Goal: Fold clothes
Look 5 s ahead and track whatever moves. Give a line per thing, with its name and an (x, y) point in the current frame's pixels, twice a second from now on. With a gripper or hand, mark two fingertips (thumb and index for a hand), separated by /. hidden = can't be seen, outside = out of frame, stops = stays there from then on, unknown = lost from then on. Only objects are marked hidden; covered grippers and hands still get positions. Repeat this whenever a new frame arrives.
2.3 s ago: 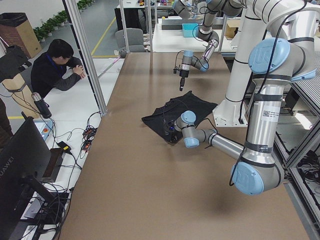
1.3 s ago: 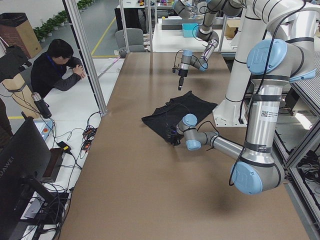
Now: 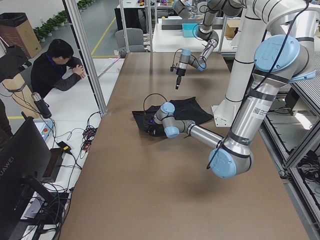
black garment: (171, 116) (167, 116) (164, 117) stops
left gripper: (150, 134)/(151, 134) (135, 127)/(136, 127) (126, 122)/(128, 123) (127, 123)/(129, 124) (128, 124)/(130, 125) (129, 125)/(130, 126) (129, 125)/(130, 126) (129, 126)/(130, 127) stops
right gripper: (176, 89)/(178, 89) (175, 89)/(177, 89) (175, 89)/(177, 90) (176, 91)/(178, 93) (177, 93)/(180, 96) (180, 95)/(184, 99) (190, 99)/(195, 104) (193, 101)/(198, 105) (194, 103)/(197, 105) (194, 102)/(196, 104) (193, 101)/(195, 103)

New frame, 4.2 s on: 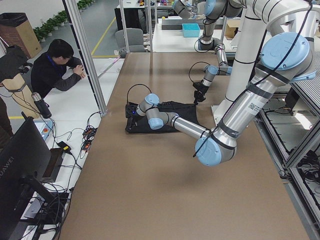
black garment: (163, 118) (163, 118) (163, 118) (166, 116) (168, 115) (169, 114) (169, 114) (169, 113) (171, 112) stops
right gripper: (194, 103)/(197, 105) (194, 102)/(196, 104) (193, 101)/(195, 102) (197, 99)/(198, 100) (198, 96)/(200, 97) (197, 94)/(199, 94) (192, 93)/(193, 93) (189, 92)/(191, 92) (193, 91)/(195, 91) (192, 90)/(193, 91) (178, 92)/(180, 93)

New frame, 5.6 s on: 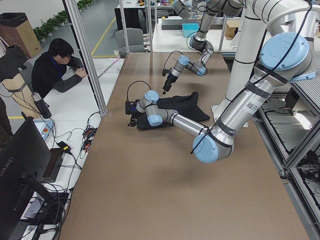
right gripper: (162, 93)/(165, 94) (155, 96)/(157, 98) (147, 100)/(149, 101) (143, 101)/(145, 102) (142, 100)/(144, 101) (141, 100)/(142, 101) (140, 100)/(142, 101) (140, 100)/(142, 101) (140, 100)/(141, 101) (137, 97)/(139, 98) (135, 95)/(136, 96)
hand on the left: (82, 69)/(86, 71) (85, 74)/(89, 77) (89, 80)/(92, 82) (90, 82)/(94, 84) stops

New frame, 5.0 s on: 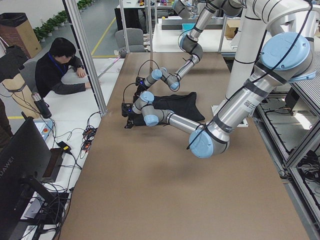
right gripper: (134, 95)/(136, 96) (140, 95)/(141, 96) (145, 96)/(147, 97) (147, 94)/(149, 96) (147, 92)/(149, 93) (152, 96)/(155, 97) (155, 97)/(158, 98) (157, 97)/(159, 98) (157, 97)/(159, 98) (156, 97)/(157, 97) (154, 96)/(155, 96)

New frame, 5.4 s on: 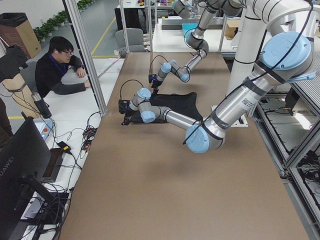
long reacher stick with green handle: (105, 71) (104, 70) (104, 69) (104, 69) (102, 69) (93, 67) (86, 63) (83, 55) (79, 47) (73, 39) (69, 33)
right gripper: (153, 95)/(154, 96) (156, 95)/(157, 95) (159, 94)/(160, 94) (160, 89)/(162, 91) (162, 86)/(164, 89) (169, 92)/(171, 94) (174, 97)/(176, 97) (176, 95)/(178, 95) (179, 93)/(180, 94) (180, 92)/(181, 93) (182, 93)/(183, 94)
hand on the left: (90, 80)/(94, 82) (89, 79)/(92, 81) (88, 78)/(91, 80) (88, 78)/(91, 80) (87, 78)/(90, 80) (86, 76)/(89, 78) (85, 74)/(88, 76) (83, 70)/(86, 72) (81, 66)/(84, 68) (76, 61)/(80, 63) (73, 56)/(77, 58)
hand on the right: (78, 76)/(81, 77) (78, 76)/(81, 77) (78, 76)/(81, 77) (78, 76)/(81, 77) (78, 76)/(82, 77) (78, 76)/(82, 77) (78, 75)/(82, 77) (79, 74)/(82, 76) (80, 73)/(83, 76) (79, 68)/(82, 70) (79, 62)/(81, 64)

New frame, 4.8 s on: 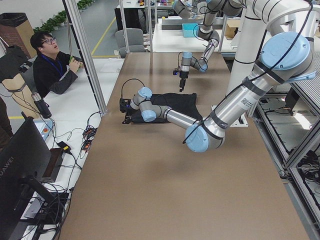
long reacher stick with green handle: (70, 35) (68, 32) (67, 28) (69, 30) (73, 35) (77, 40) (78, 42) (77, 40) (77, 40) (78, 40) (76, 38)
left gripper: (122, 123)/(128, 124) (122, 123)/(128, 124) (122, 124)/(128, 125) (123, 123)/(128, 124) (124, 121)/(128, 122) (125, 120)/(128, 120) (137, 117)/(141, 117) (162, 117)/(166, 116) (180, 124)/(185, 122) (199, 131)/(203, 129) (198, 130)/(202, 130)
right gripper: (180, 91)/(182, 92) (183, 95)/(185, 95) (187, 98)/(189, 99) (188, 100)/(190, 100) (187, 101)/(189, 101) (187, 101)/(189, 102) (187, 100)/(189, 100) (188, 97)/(190, 98) stops
hand on the left: (73, 58)/(77, 61) (73, 54)/(77, 55) (72, 50)/(76, 50) (71, 49)/(75, 49) (70, 50)/(74, 51) (69, 51)/(73, 52) (68, 52)/(72, 53) (67, 51)/(71, 52) (67, 51)/(71, 52) (67, 51)/(71, 52) (71, 52)/(74, 52)
hand on the right: (79, 65)/(82, 67) (78, 59)/(81, 60) (77, 53)/(80, 52) (75, 51)/(78, 50) (74, 51)/(74, 50) (72, 51)/(70, 50) (71, 51)/(68, 50) (70, 50)/(67, 49) stops

